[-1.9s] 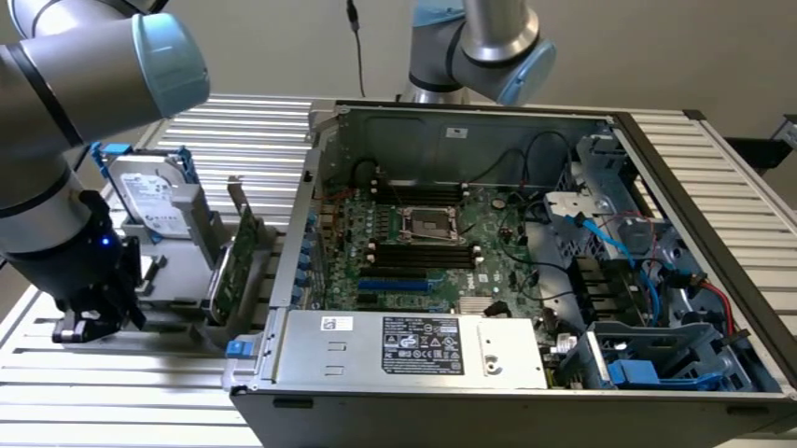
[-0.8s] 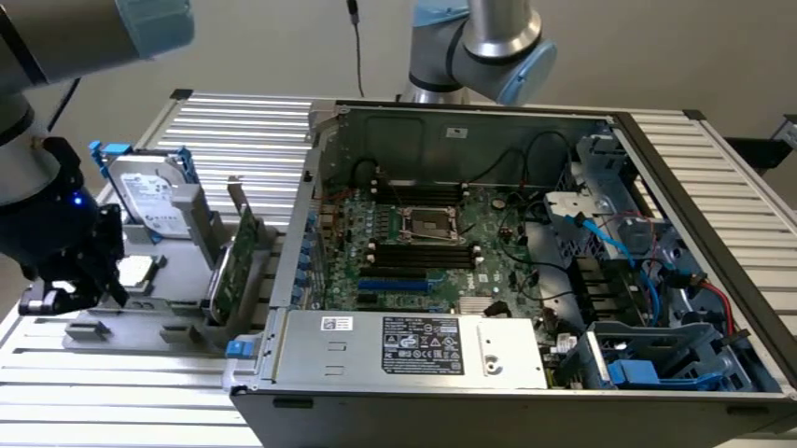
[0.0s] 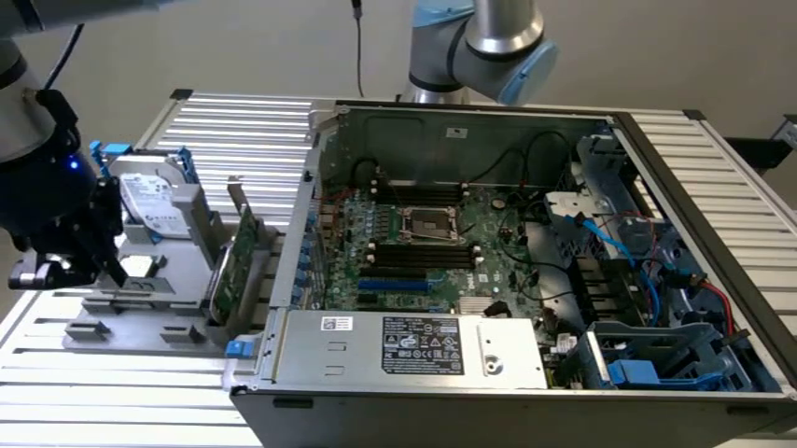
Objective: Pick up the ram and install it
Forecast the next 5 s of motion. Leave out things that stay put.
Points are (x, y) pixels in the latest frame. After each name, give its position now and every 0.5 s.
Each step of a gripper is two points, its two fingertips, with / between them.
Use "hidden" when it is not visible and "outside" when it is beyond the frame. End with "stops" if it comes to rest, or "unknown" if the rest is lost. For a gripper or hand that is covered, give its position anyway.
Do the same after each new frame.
green RAM stick: (111, 284) (115, 271) (120, 259) (130, 251) (139, 244) (151, 234) (162, 223) (174, 213) (187, 203) (204, 196) (220, 188)
gripper: (115, 281)/(114, 283) (120, 266)/(118, 269) (129, 255)/(127, 257) (138, 245)/(136, 248) (154, 240)/(152, 242) (173, 232)/(172, 235) (184, 220)/(183, 223) (194, 207)/(192, 210) (206, 199)/(205, 201) (222, 189)/(220, 191) (239, 180)/(238, 182)

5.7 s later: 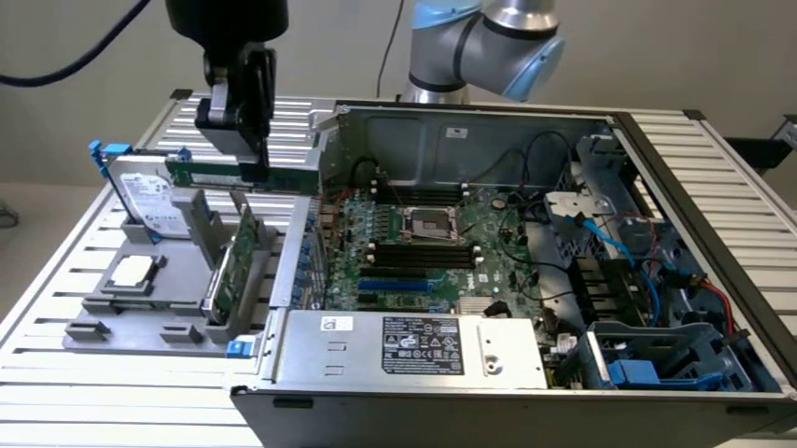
green RAM stick: (243, 177) (262, 173) (281, 169) (302, 165) (323, 162) (344, 159) (363, 156) (377, 154) (385, 152) (392, 150) (409, 149)
gripper: (263, 174)/(262, 176) (281, 169)/(281, 171) (300, 165)/(300, 167) (320, 161)/(320, 164) (341, 158)/(340, 161) (361, 155)/(361, 158) (381, 152)/(381, 154) (393, 149)/(393, 152) (399, 148)/(399, 150) (406, 147)/(406, 149) (423, 146)/(423, 148)

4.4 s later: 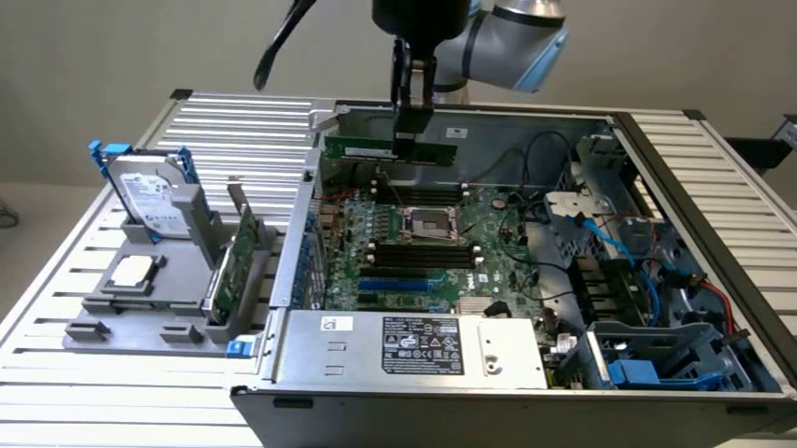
green RAM stick: (390, 151) (405, 149) (425, 149) (430, 152) (434, 156) (435, 158) (437, 159) (438, 161) stops
gripper: (404, 147)/(404, 149) (419, 146)/(419, 148) (438, 147)/(438, 149) (444, 150)/(444, 151) (445, 152)/(445, 154) (445, 154)/(446, 156) (447, 156)/(448, 158) stops

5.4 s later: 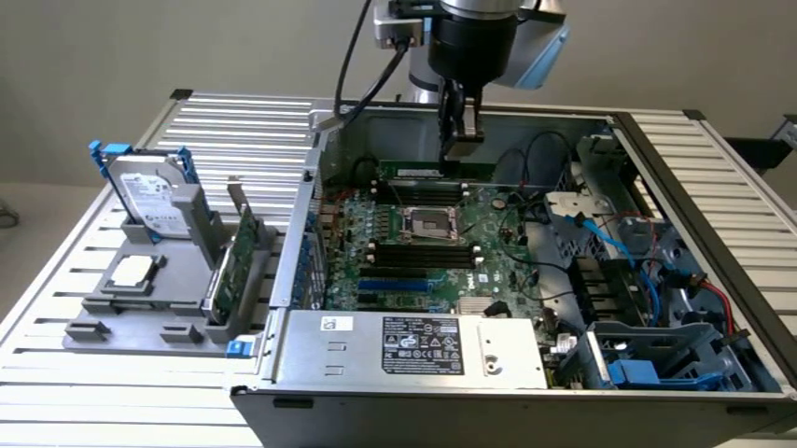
green RAM stick: (437, 171) (436, 177) (434, 184) (432, 190) (430, 197) (429, 203) (429, 209) (429, 215) (428, 222) (428, 230) (428, 236)
gripper: (447, 168)/(447, 170) (446, 175)/(446, 177) (445, 182)/(445, 183) (442, 187)/(443, 189) (439, 193)/(439, 195) (437, 199)/(437, 201) (437, 205)/(437, 207) (439, 212)/(439, 214) (439, 219)/(439, 221) (439, 227)/(439, 229) (438, 233)/(438, 235)

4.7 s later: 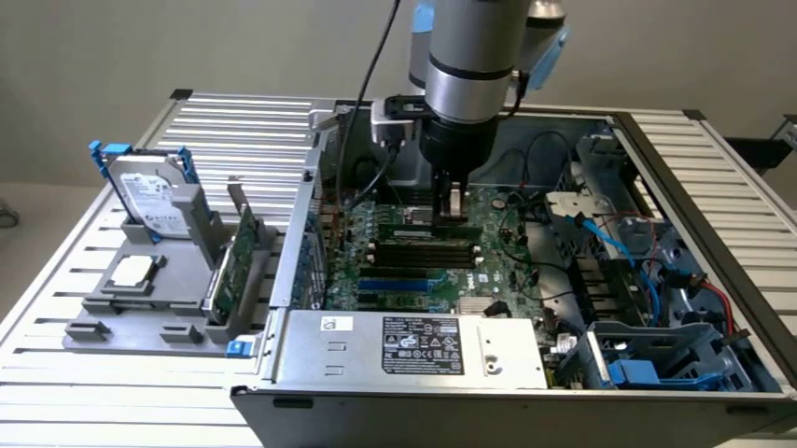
green RAM stick: (428, 233) (427, 238) (427, 243) (426, 246) stops
gripper: (438, 230)/(438, 231) (437, 235)/(438, 237) (437, 240)/(437, 242) (435, 242)/(435, 244) stops

